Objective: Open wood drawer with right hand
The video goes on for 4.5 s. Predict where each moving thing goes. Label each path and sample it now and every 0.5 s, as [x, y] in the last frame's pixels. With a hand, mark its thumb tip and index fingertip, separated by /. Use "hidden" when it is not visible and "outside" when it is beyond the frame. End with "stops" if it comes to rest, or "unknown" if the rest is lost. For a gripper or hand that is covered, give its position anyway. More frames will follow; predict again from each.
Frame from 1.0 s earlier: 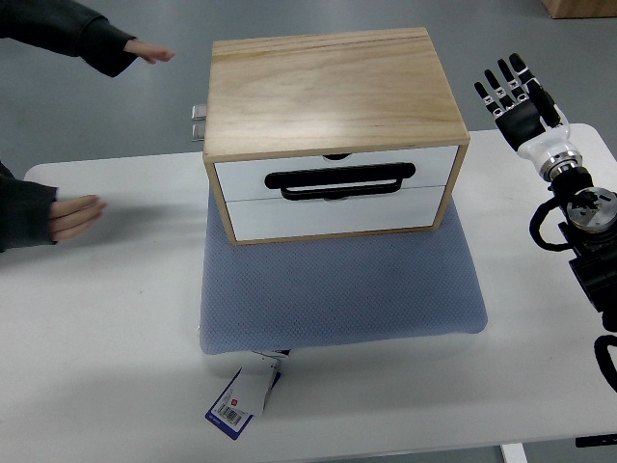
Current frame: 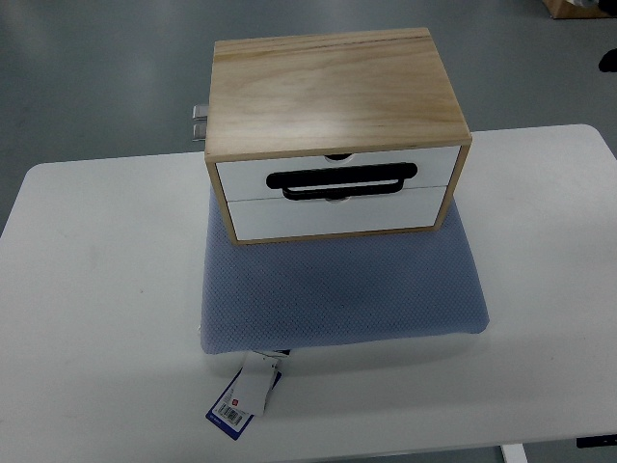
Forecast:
white-fronted wooden drawer with black handle: [336, 150] [336, 150] [336, 150] [336, 150] [336, 150] [337, 165] [340, 193] [345, 217] stops
black and white robot hand: outside outside [275, 232]/[240, 167] [334, 230]/[297, 171] [363, 239]/[329, 182] [371, 263]/[330, 207] [378, 299]/[322, 244] [391, 307]/[322, 255] [367, 219]/[298, 160] outside

